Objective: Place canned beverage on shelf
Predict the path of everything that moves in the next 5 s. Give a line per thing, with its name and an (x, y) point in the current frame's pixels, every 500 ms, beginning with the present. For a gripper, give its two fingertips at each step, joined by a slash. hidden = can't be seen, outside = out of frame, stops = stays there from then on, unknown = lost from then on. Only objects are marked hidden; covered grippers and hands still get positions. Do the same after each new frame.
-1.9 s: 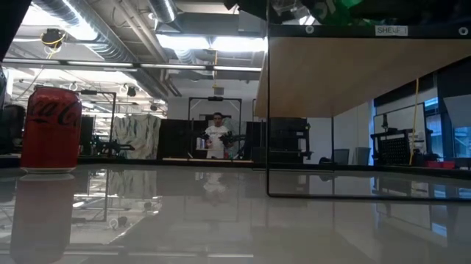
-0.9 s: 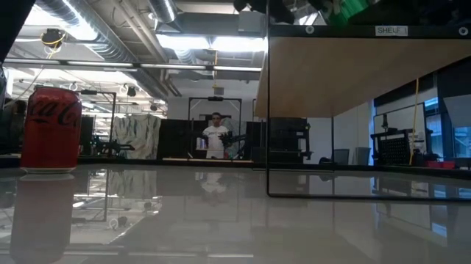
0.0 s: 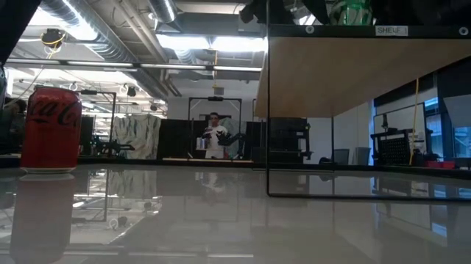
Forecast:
green Sprite can: (348, 18) (344, 25) (339, 33) stops
robot's left gripper: (301, 34)/(326, 22) (298, 38)/(323, 27) (297, 40)/(321, 31) (296, 41)/(320, 32) (298, 39)/(322, 30) (293, 40)/(316, 32) (293, 38)/(316, 31) (292, 40)/(314, 33) stops
robot's right gripper: (339, 58)/(332, 72) (335, 64)/(330, 75) (330, 68)/(326, 80) (330, 68)/(326, 80) (331, 65)/(325, 81) (332, 65)/(325, 81) (335, 62)/(328, 79) (350, 58)/(338, 76) (372, 61)/(357, 78) (367, 67)/(370, 74) (363, 62)/(379, 63)

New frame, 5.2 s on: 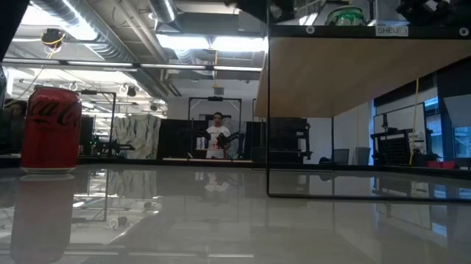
robot's left gripper: (276, 25)/(293, 15) (230, 40)/(236, 35) (219, 56)/(227, 51) (220, 55)/(228, 50) (222, 54)/(230, 48) (209, 45)/(214, 38) (170, 46)/(178, 34) (116, 50)/(125, 41) (88, 55)/(98, 49) (67, 64)/(77, 62) (69, 71)/(79, 73)
robot's right gripper: (363, 66)/(382, 66) (364, 77)/(387, 77) (348, 85)/(369, 85) (338, 90)/(354, 93) (331, 97)/(347, 100) (345, 91)/(361, 94) (361, 77)/(366, 88) (380, 59)/(368, 83) (401, 38)/(373, 71) stops

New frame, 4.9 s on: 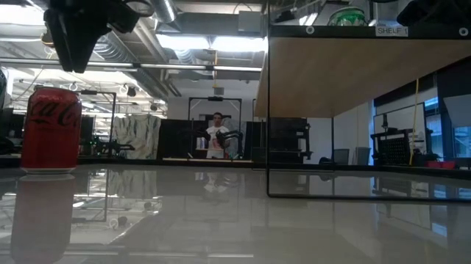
red Coca-Cola can: (52, 131) (52, 131) (52, 131) (52, 131) (53, 130) (56, 130) (57, 130) (88, 103) (150, 67) (217, 31) (261, 14)
robot's left gripper: (69, 71)/(79, 73) (57, 69)/(66, 68) (56, 69)/(71, 69) (51, 77)/(64, 82) (39, 111)/(45, 121) (45, 115)/(55, 123) (47, 116)/(61, 124) (69, 104)/(84, 104) (140, 23)/outside (210, 6)/outside (242, 22)/outside

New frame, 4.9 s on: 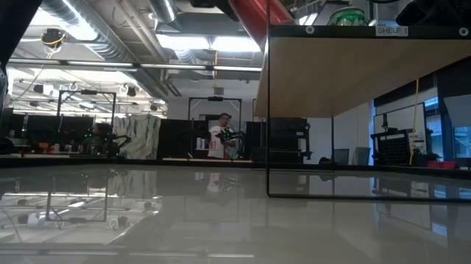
red Coca-Cola can: (260, 13) (267, 18) (271, 26) (274, 33) (274, 37) (274, 40) (273, 50) (270, 61) (271, 59) (271, 60) (269, 62)
robot's left gripper: (238, 18)/outside (250, 31)/(270, 9) (253, 39)/(274, 19) (251, 46)/(272, 27) (255, 52)/(278, 33) (253, 53)/(279, 32) (253, 53)/(280, 31) (253, 52)/(280, 30) (257, 45)/(276, 23) (249, 50)/(265, 33) (251, 8)/outside

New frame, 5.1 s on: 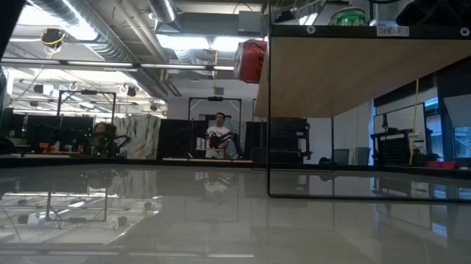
robot's left gripper: outside outside (207, 68)/(214, 44) (223, 88)/(229, 67) (230, 87)/(236, 64) (239, 73)/(246, 48) (239, 73)/(246, 49) (235, 78)/(240, 54) (233, 77)/(239, 54) stops

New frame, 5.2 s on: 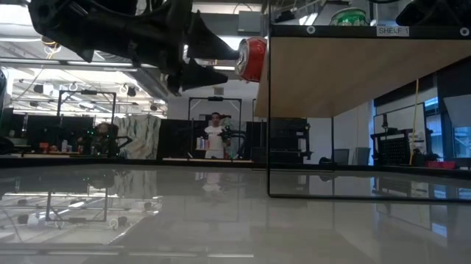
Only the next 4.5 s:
robot's left gripper: (228, 79)/(238, 57) (229, 81)/(239, 55) (229, 82)/(238, 57) (229, 82)/(238, 56) (229, 82)/(238, 56) (228, 82)/(239, 57) (229, 82)/(239, 54) (235, 68)/(246, 37) (244, 67)/(258, 42) (246, 77)/(263, 56)

